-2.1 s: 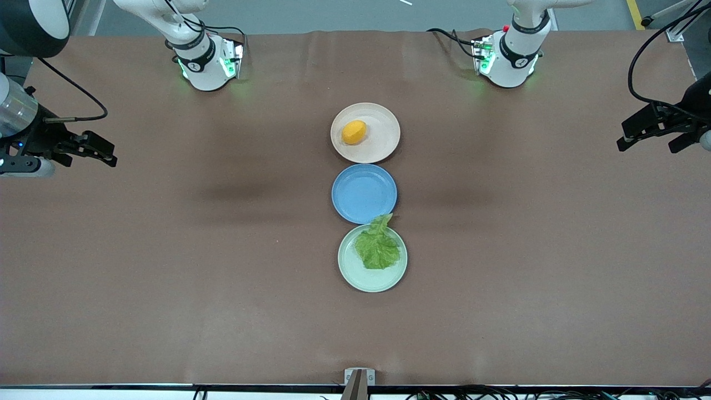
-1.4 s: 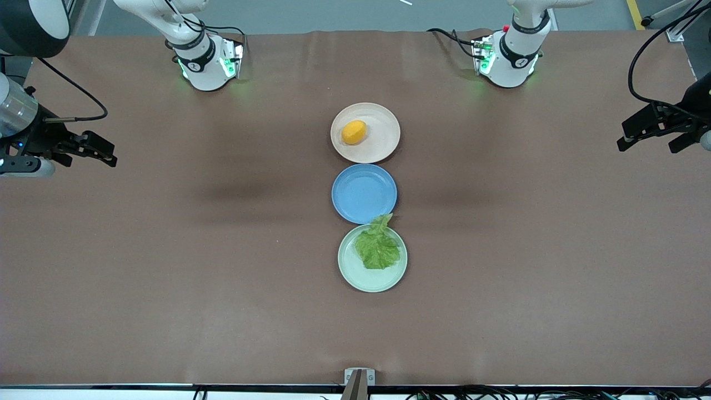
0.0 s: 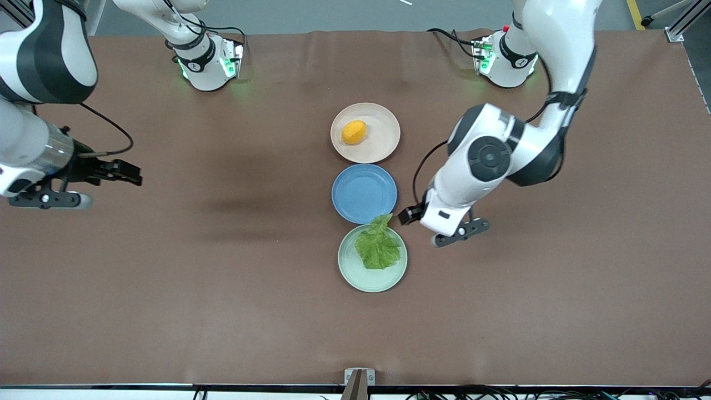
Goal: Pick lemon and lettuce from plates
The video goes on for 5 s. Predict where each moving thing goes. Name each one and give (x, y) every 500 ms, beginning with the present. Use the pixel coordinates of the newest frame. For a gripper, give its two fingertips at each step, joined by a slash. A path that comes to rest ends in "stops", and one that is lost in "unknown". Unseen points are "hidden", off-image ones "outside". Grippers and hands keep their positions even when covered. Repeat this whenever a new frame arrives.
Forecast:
yellow lemon: (353, 132) (353, 132) (353, 132) (353, 133) (352, 133) (352, 133) (345, 135) (305, 155) (231, 196) (198, 219) (197, 219)
green lettuce leaf: (377, 244) (377, 244) (377, 244) (377, 244) (378, 244) (380, 245) (382, 248) (406, 245) (462, 231) (486, 228) (493, 226)
robot's left gripper: (407, 221)/(438, 210) (379, 248)/(401, 229) (376, 248)/(393, 230) (378, 245)/(391, 232) (381, 242)/(388, 235) (382, 240)/(384, 239) (380, 245)/(381, 244) (409, 247)/(410, 247) (471, 234)/(471, 234) (490, 228)/(491, 228) (504, 216)/(504, 216)
robot's right gripper: (101, 181)/(139, 181) (200, 150)/(232, 164) (296, 121)/(319, 139) (336, 119)/(356, 137) (342, 121)/(362, 137) (343, 124)/(362, 139) (343, 131)/(357, 142) (296, 151)/(315, 160) (207, 202)/(229, 205) (191, 219)/(211, 218) (186, 221)/(205, 218)

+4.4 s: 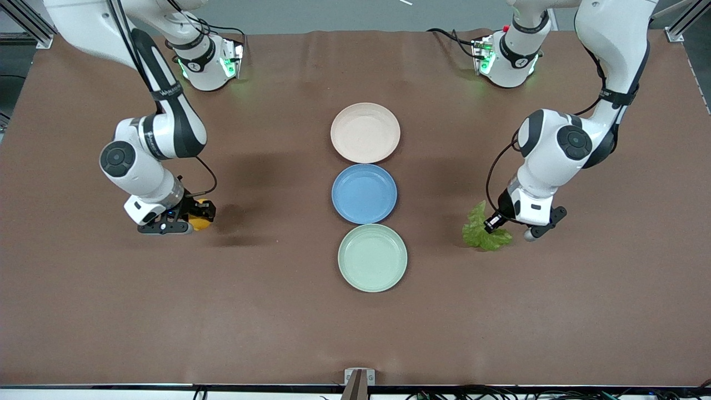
green lettuce leaf: (484, 229) (491, 227) (497, 224) stops
robot's left gripper: (488, 231)/(488, 231) (499, 218)/(500, 217) (509, 215)/(510, 215) (501, 220)/(520, 214) (514, 208)/(544, 204) (548, 192)/(584, 186) (605, 162)/(646, 158) (606, 145)/(649, 141) (601, 144)/(644, 140) (604, 142)/(648, 138) (611, 137)/(656, 134)
robot's right gripper: (189, 219)/(210, 219) (186, 221)/(206, 218) (186, 222)/(205, 218) (175, 226)/(203, 221) (144, 226)/(176, 221) (96, 218)/(134, 214) (86, 214)/(126, 210) (76, 202)/(117, 197) (72, 170)/(113, 165) (76, 155)/(117, 150) (76, 156)/(116, 152)

